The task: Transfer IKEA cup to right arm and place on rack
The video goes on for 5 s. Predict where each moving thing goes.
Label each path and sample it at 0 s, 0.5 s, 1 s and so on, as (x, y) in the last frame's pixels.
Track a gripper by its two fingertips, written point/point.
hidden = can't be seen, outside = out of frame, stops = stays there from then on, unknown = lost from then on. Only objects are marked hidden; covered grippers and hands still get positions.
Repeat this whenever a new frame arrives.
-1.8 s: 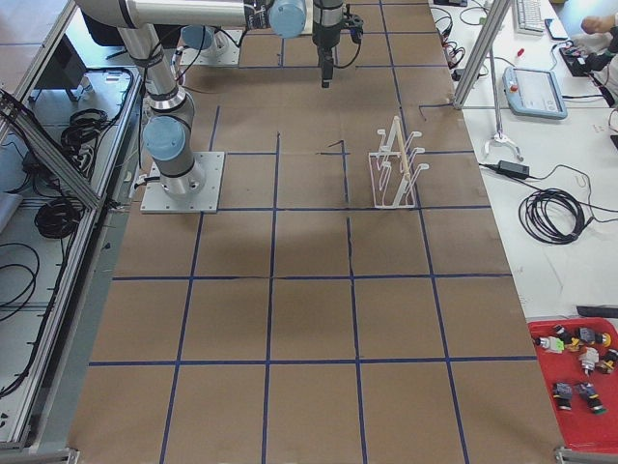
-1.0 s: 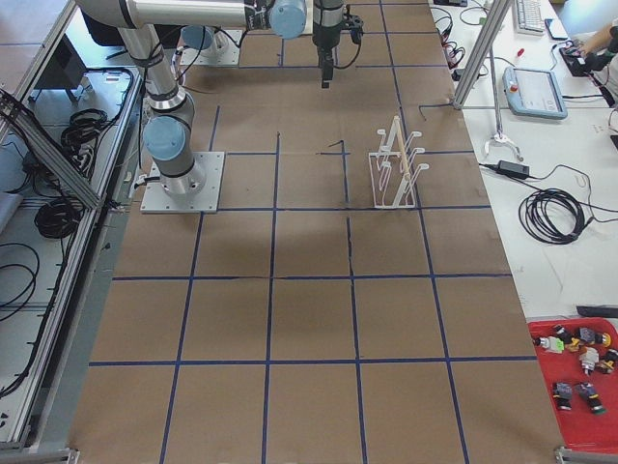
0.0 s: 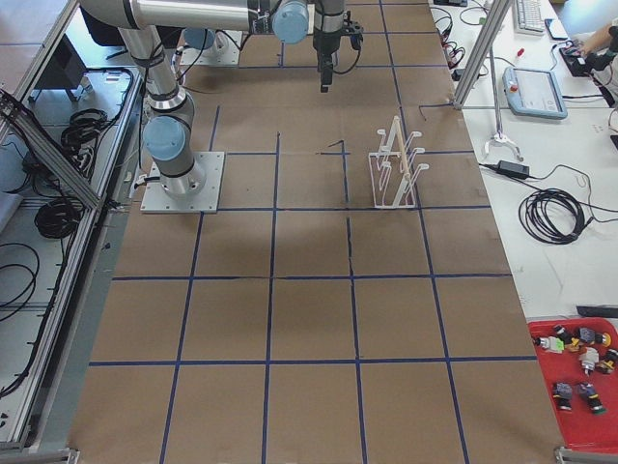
robot's left gripper: outside outside outside outside (326, 3)/(326, 13) (324, 13)/(325, 23) (322, 17)/(324, 27) (324, 20)/(324, 24) (328, 16)/(328, 16) outside outside
robot's right gripper: (321, 74)/(324, 92) (320, 75)/(323, 93) (321, 75)/(323, 93) (320, 75)/(323, 93) (320, 75)/(323, 94) (320, 76)/(323, 94) (320, 76)/(323, 94) (320, 76)/(323, 94) (320, 76)/(323, 94) (327, 72)/(330, 90) (344, 59)/(348, 81)

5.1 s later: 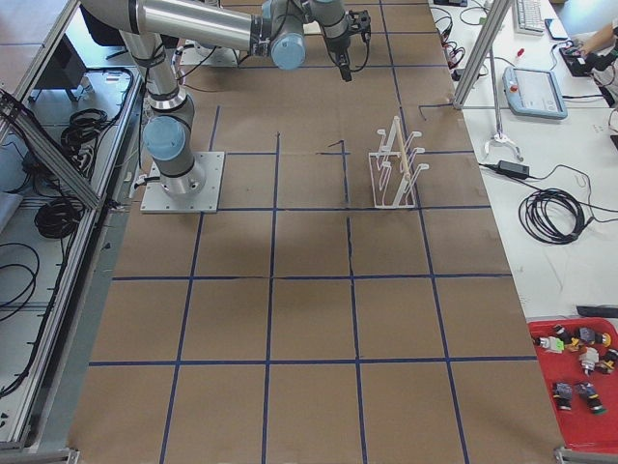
light blue cup: hidden hidden (380, 1) (373, 6) (362, 15) (350, 24) stops
robot's left gripper: outside outside outside (366, 4)/(366, 4) (349, 17)/(349, 17) (343, 20)/(342, 20) stops
robot's right gripper: (346, 57)/(349, 80) (352, 41)/(351, 68) (351, 29)/(343, 58) (340, 30)/(329, 55) (338, 29)/(326, 53) (339, 29)/(327, 52) (343, 23)/(331, 46) (353, 23)/(340, 46) (364, 20)/(350, 43) stops

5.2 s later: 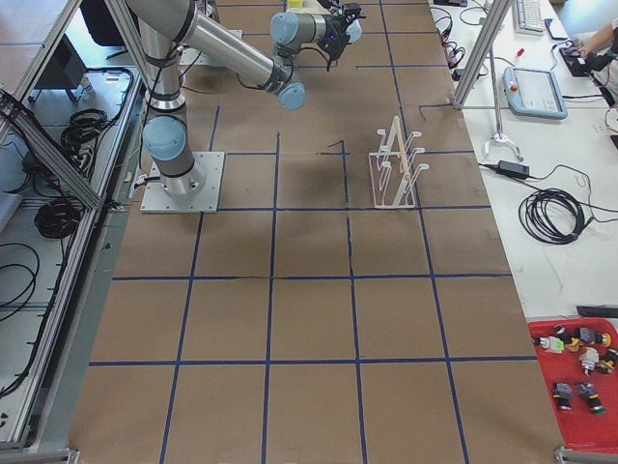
light blue cup: (351, 27) (351, 27) (356, 29) (364, 32) (373, 36) (396, 53) (416, 73) (420, 93) (423, 110) (423, 118) (422, 126)
robot's left gripper: (341, 20)/(340, 20) (341, 20)/(340, 20) (345, 20)/(338, 16) (349, 18)/(335, 9) (357, 4)/outside outside outside outside outside outside outside
robot's right gripper: (365, 19)/(352, 41) (364, 22)/(355, 38) (364, 22)/(355, 38) (366, 22)/(357, 37) (389, 29)/(381, 47) (415, 40)/(411, 61) (428, 66)/(429, 85) (433, 87)/(436, 103) (436, 105)/(439, 120) (437, 111)/(440, 126) (435, 115)/(438, 131)

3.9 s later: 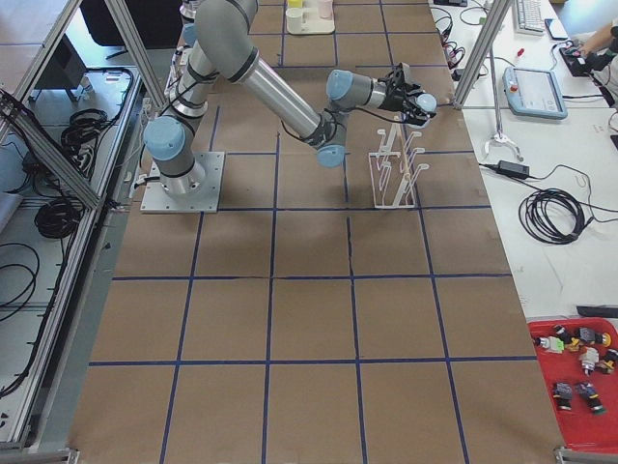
light blue cup: (423, 108) (423, 116) (423, 124) (420, 133) (416, 142) stops
robot's left gripper: outside outside outside outside (293, 5)/(293, 15) (294, 16)/(294, 26) (295, 19)/(294, 26) (299, 17)/(299, 17) outside outside outside
robot's right gripper: (435, 102)/(438, 117) (437, 111)/(440, 126) (435, 114)/(438, 129) (433, 115)/(436, 137) (433, 110)/(436, 132) (432, 78)/(436, 100) (409, 46)/(414, 70) (391, 28)/(393, 58) (376, 21)/(374, 53) (367, 21)/(359, 50) (362, 24)/(354, 53)

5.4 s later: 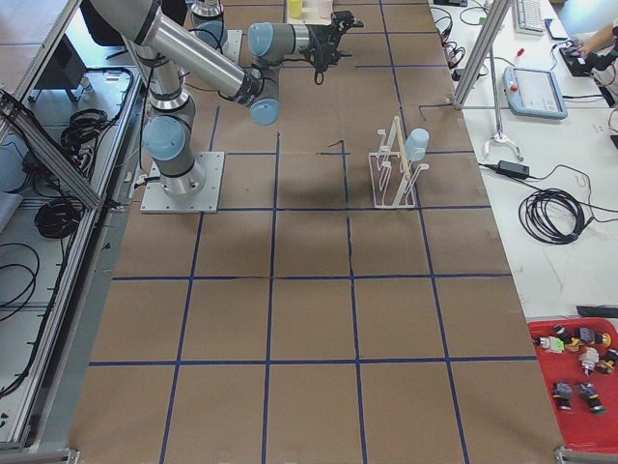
robot's left gripper: outside outside (359, 5)/(358, 5) (351, 11)/(351, 11) (350, 11)/(350, 11) (350, 11)/(350, 11) (350, 11)/(350, 11) (350, 11)/(350, 11) (350, 11)/(350, 11) (350, 11)/(350, 11) (355, 11)/(345, 7)
robot's right gripper: (363, 27)/(353, 53) (364, 31)/(353, 56) (365, 36)/(352, 59) (363, 26)/(349, 49) (363, 20)/(348, 41) (366, 14)/(351, 35) (371, 6)/(356, 28) (371, 7)/(356, 29) (371, 8)/(356, 29) stops

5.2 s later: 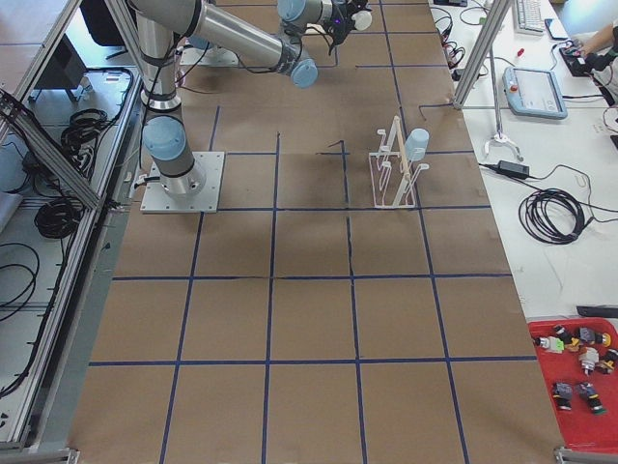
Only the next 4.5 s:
cream white cup: (360, 15) (377, 30) (393, 45) (413, 67) (434, 99) (443, 126) (438, 141) (434, 154) (431, 159) (429, 163)
robot's left gripper: (356, 10)/(342, 3) outside outside outside outside outside outside outside stops
robot's right gripper: (370, 12)/(359, 28) (374, 14)/(363, 30) (398, 31)/(390, 52) (423, 61)/(418, 84) (445, 93)/(444, 115) (459, 120)/(460, 139) (449, 136)/(451, 155) (442, 145)/(443, 164) (438, 150)/(439, 169) (435, 153)/(436, 172)

